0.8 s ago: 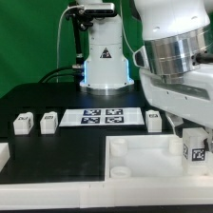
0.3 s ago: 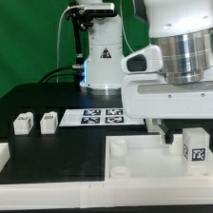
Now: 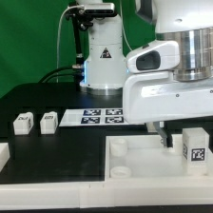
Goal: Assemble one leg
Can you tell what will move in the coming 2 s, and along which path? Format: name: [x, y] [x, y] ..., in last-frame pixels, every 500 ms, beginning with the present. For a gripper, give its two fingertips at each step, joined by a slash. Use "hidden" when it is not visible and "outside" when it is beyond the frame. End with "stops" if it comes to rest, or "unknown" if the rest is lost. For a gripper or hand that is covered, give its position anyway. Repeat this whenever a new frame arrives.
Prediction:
gripper: [173, 146]/outside [184, 144]/[205, 144] [188, 141]/[201, 147] [200, 139]/[200, 148] [200, 136]/[199, 153]

